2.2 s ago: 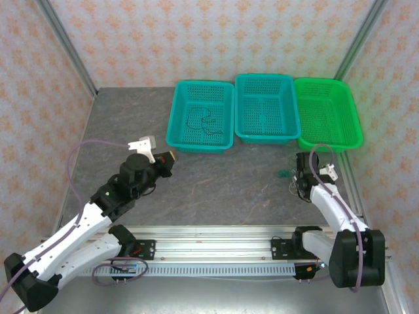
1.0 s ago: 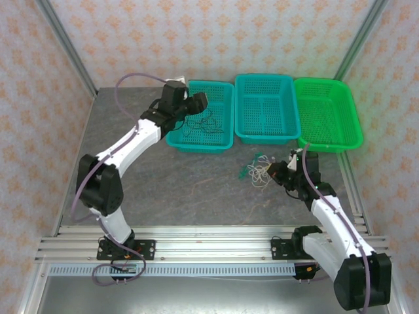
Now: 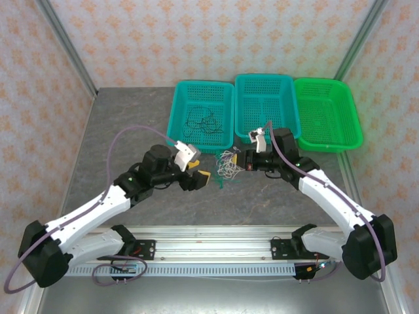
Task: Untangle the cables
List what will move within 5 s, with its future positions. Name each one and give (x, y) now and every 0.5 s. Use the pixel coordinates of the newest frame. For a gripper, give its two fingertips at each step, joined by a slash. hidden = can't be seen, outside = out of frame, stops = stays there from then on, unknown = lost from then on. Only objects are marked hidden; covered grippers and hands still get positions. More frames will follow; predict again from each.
dark blue cable: (223, 165) (223, 164) (241, 164) (256, 167) (255, 171) (247, 172) (241, 171) (233, 170) (223, 171) (212, 172) (204, 173)
white cable: (228, 166) (229, 164) (247, 166) (265, 171) (267, 176) (260, 181) (257, 182) (253, 182) (247, 181) (242, 180) (239, 181)
white cable: (228, 166) (230, 164) (248, 166) (266, 171) (268, 177) (261, 182) (258, 183) (254, 183) (250, 183) (245, 182) (243, 183)
green cable: (220, 170) (221, 170) (246, 171) (264, 175) (264, 180) (261, 184) (259, 183) (255, 184) (250, 185) (245, 186) (241, 188)
robot's left gripper: (199, 163)/(210, 174) (210, 167)/(216, 175) (207, 163)/(207, 163) (194, 164)/(194, 164) (173, 152)/(173, 152) (176, 153)/(176, 153) (176, 154)/(176, 154) (176, 155)/(176, 155) (166, 156)/(166, 156) (141, 163)/(141, 163) (149, 167)/(149, 167)
robot's right gripper: (234, 159)/(234, 159) (234, 158)/(234, 158) (259, 154)/(259, 154) (266, 164)/(267, 165) (279, 179)/(282, 183) (260, 168)/(272, 171) (262, 175)/(269, 176) (257, 178)/(265, 178) (256, 176)/(256, 176) (299, 179)/(299, 179) (268, 168)/(276, 173)

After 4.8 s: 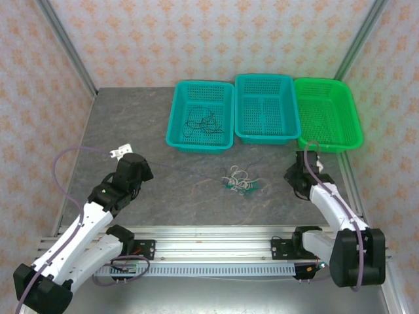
dark blue cable: (206, 173) (202, 174) (198, 175) (198, 176) (200, 176) (201, 176) (206, 180) (212, 185) (208, 185) (206, 184) (187, 183)
white cable: (239, 180) (239, 182) (239, 183) (238, 183) (247, 180) (267, 179) (273, 181) (270, 183) (269, 183) (268, 183) (247, 170)
white cable: (242, 182) (245, 185) (246, 188) (246, 187) (256, 184) (273, 181) (277, 181) (273, 184) (272, 184) (271, 183) (249, 171)
green cable: (242, 187) (241, 188) (240, 189) (239, 189) (248, 186) (269, 180) (274, 180) (270, 183) (268, 183) (267, 182) (243, 166)
robot's left gripper: (141, 163)/(141, 163) (149, 171)/(149, 171) (150, 171)/(150, 171) (149, 170)/(149, 170) (136, 174)/(136, 174) (127, 176)/(127, 176) (140, 175)/(146, 173) (190, 169)/(203, 180) (230, 172)/(241, 183) (241, 179)/(242, 179) (238, 159)/(238, 159)
robot's right gripper: (291, 175)/(295, 179) (241, 168)/(254, 169) (232, 180)/(247, 181) (234, 180)/(240, 181) (273, 174)/(273, 174) (306, 175)/(306, 175) (300, 173)/(300, 173) (284, 163)/(284, 163) (280, 166)/(280, 166) (285, 166)/(285, 166) (287, 174)/(292, 179)

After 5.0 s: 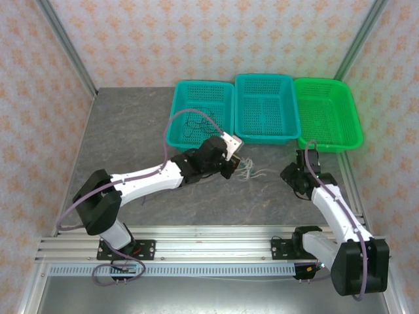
dark blue cable: (187, 183) (187, 184) (187, 185) (187, 185) (177, 178) (152, 182) (153, 161) (158, 127) (179, 66) (187, 91) (195, 117)
white cable: (247, 170) (240, 174) (236, 177) (232, 167) (232, 165) (240, 166) (249, 170) (257, 173) stops
white cable: (249, 171) (241, 175) (237, 178) (234, 167) (237, 165) (244, 166) (252, 171) (260, 175) stops
green cable: (243, 166) (238, 171) (236, 172) (234, 162) (240, 158) (246, 160) (255, 167) (263, 174) stops
robot's left gripper: (238, 159)/(238, 159) (235, 166)/(235, 166) (239, 166)/(239, 166) (230, 165)/(230, 166) (194, 150)/(194, 150) (144, 146)/(144, 146) (94, 130)/(94, 130) (146, 86)/(146, 86) outside (193, 32)/(193, 32) (190, 99)/(198, 99)
robot's right gripper: (286, 174)/(292, 179) (251, 169)/(260, 168) (229, 173)/(242, 162) (227, 158)/(230, 156) (238, 155)/(240, 155) (249, 156)/(251, 156) (266, 163)/(270, 165) (248, 146)/(265, 151) (246, 150)/(263, 154) (250, 153)/(267, 157) (250, 157)/(268, 161)

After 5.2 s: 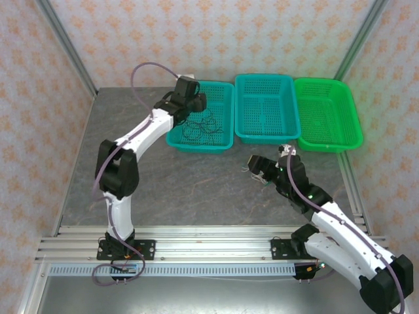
white cable: (257, 175) (258, 172) (256, 169) (243, 165) (228, 175) (230, 174) (227, 177) (240, 166) (241, 160) (239, 162) (227, 154)
white cable: (260, 177) (260, 174) (258, 171) (246, 166) (230, 175) (232, 175) (229, 177) (253, 168) (266, 179) (264, 181) (262, 179)
green cable: (264, 177) (262, 171) (259, 165) (248, 162) (237, 171) (238, 170) (234, 171) (250, 161) (266, 175) (265, 175) hidden
robot's left gripper: (186, 99)/(200, 98) (200, 113)/(216, 118) (205, 157)/(220, 164) (206, 152)/(223, 153) (217, 159)/(226, 157) (208, 157)/(224, 164) (219, 168)/(223, 173) (221, 158)/(221, 158) (214, 143)/(214, 143) (221, 150)/(221, 150) (208, 144)/(208, 144)
robot's right gripper: (253, 158)/(272, 164) (267, 170)/(285, 181) (271, 179)/(271, 179) (257, 171)/(257, 171) (243, 175)/(243, 175) (244, 174)/(244, 174) (239, 176)/(239, 176) (262, 171)/(262, 171) (281, 180)/(286, 186) (252, 164)/(268, 165) (262, 160)/(282, 167)

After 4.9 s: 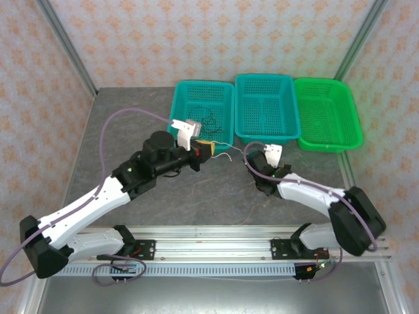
white cable: (236, 154) (193, 157) (185, 177) (195, 175) (234, 139) (274, 103) (272, 110) (271, 116) stops
white cable: (261, 179) (267, 178) (261, 178) (258, 178) (257, 176) (257, 175) (256, 175) (255, 174) (240, 175) (231, 177) (242, 174)
green cable: hidden (264, 169) (256, 172) (252, 173) (252, 173) (253, 173) (252, 172) (250, 172) (238, 168) (230, 168) (237, 173)
robot's left gripper: (214, 145)/(214, 145) (159, 158)/(159, 158) (174, 193)/(175, 193) (191, 151)/(191, 151) (251, 64)/(251, 64) (270, 78)/(270, 78) (236, 92)/(251, 94) (194, 135)/(208, 137) (196, 157)/(210, 159) (225, 168)/(236, 175) (229, 169)/(229, 169)
robot's right gripper: (260, 160)/(283, 166) (274, 168)/(285, 176) (261, 162)/(261, 162) (259, 150)/(272, 155) (289, 147)/(300, 156) (289, 153)/(301, 162) (278, 157)/(292, 166) (251, 170)/(262, 175) (243, 168)/(243, 168) (231, 164)/(231, 164) (239, 160)/(239, 160)

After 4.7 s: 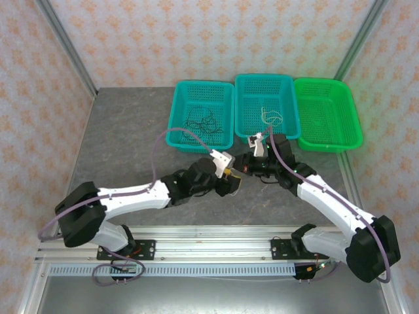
white cable: (233, 178) (247, 171) (245, 170) (242, 174) (242, 174) (242, 174) (244, 172) (255, 168) (283, 175) hidden hidden
green cable: (231, 169) (241, 176) (239, 169) (238, 171) (238, 170) (240, 169) (241, 168) (251, 168) (290, 177) hidden hidden
robot's left gripper: (230, 171)/(239, 178) (221, 171)/(222, 171) (216, 170)/(227, 172) (217, 167)/(228, 168) (224, 172)/(236, 180) (231, 163)/(237, 166) (229, 164)/(230, 164) (204, 168)/(204, 168) (176, 167)/(176, 167) (209, 159)/(221, 169) (229, 152)/(240, 159)
robot's right gripper: (230, 163)/(230, 163) (253, 155)/(253, 155) (253, 155)/(253, 155) (248, 156)/(248, 156) (247, 156)/(247, 156) (247, 156)/(247, 156) (254, 156)/(254, 156) (285, 160)/(285, 160) (289, 162)/(289, 162) (246, 151)/(246, 151) (227, 151)/(227, 151)

